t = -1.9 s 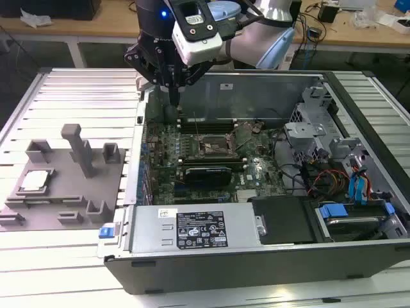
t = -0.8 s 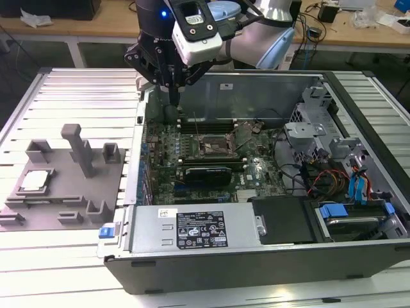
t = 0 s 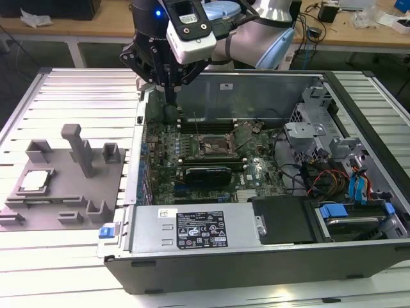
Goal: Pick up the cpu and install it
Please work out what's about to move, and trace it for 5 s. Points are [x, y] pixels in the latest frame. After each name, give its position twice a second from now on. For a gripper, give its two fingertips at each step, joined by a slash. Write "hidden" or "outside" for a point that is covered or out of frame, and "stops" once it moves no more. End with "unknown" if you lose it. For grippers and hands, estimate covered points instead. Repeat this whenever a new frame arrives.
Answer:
gripper: [171, 103]/[171, 103] [168, 102]/[168, 102] [164, 102]/[163, 102] [159, 102]/[159, 102] [156, 102]/[156, 102] [152, 101]/[152, 101] [148, 101]/[147, 101] [143, 101]/[143, 101] [138, 101]/[138, 101] [133, 101]/[133, 101] [128, 101]/[127, 101]

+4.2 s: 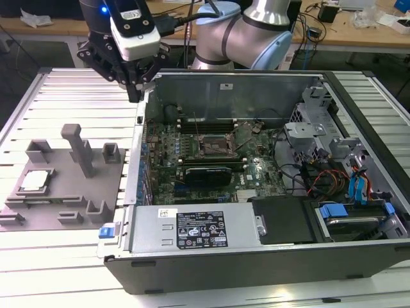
gripper: [136, 101]/[136, 101] [131, 101]/[130, 101] [125, 101]/[124, 101] [119, 100]/[118, 100] [113, 100]/[112, 100] [106, 100]/[106, 100] [98, 100]/[98, 100] [90, 99]/[90, 99] [82, 100]/[82, 100] [73, 101]/[73, 101] [67, 102]/[66, 102]

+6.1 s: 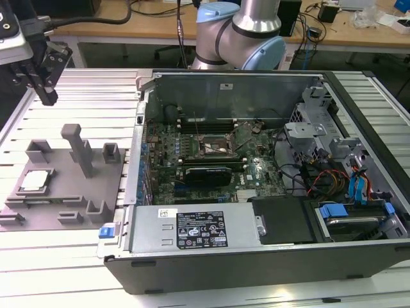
gripper: [50, 104]/[50, 104] [42, 106]/[42, 106] [39, 109]/[39, 109] [37, 113]/[36, 113] [33, 118]/[32, 118] [28, 124]/[28, 124] [26, 129]/[26, 129] [22, 135]/[22, 135] stops

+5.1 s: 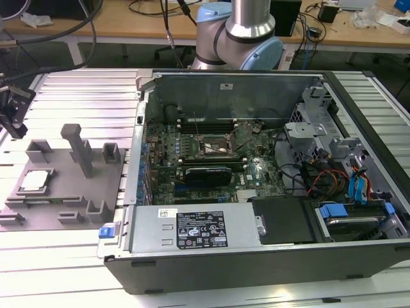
gripper: [22, 136]/[22, 136] [21, 139]/[21, 139] [21, 143]/[20, 143] [22, 149]/[21, 149] [24, 154]/[24, 154] [26, 157]/[25, 157] [28, 161]/[28, 161] [29, 165]/[29, 165] [30, 168]/[30, 168] stops

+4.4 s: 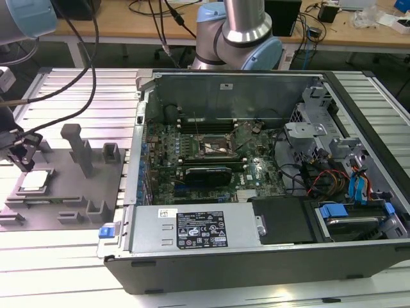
gripper: [30, 169]/[30, 169] [30, 170]/[30, 170] [32, 175]/[32, 175] [33, 176]/[32, 176] [33, 176]/[32, 176] [38, 177]/[27, 176] [43, 176]/[21, 176] [46, 176]/[18, 176] [48, 179]/[21, 178] [50, 181]/[23, 180] [51, 181]/[24, 181]

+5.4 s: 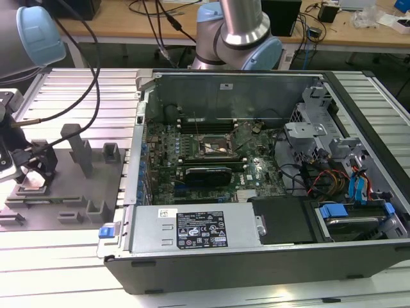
square silver CPU: [35, 180] [35, 180] [35, 180] [35, 180] [35, 180] [35, 180] [35, 180] [33, 178] [31, 175] [25, 169] [19, 162]
gripper: [51, 180]/[24, 181] [49, 181]/[22, 181] [50, 181]/[23, 182] [51, 181]/[24, 182] [50, 181]/[24, 181] [50, 181]/[24, 181] [48, 181]/[27, 182] [48, 181]/[26, 181] [46, 178]/[24, 178] [42, 173]/[20, 174] [37, 166]/[14, 166]

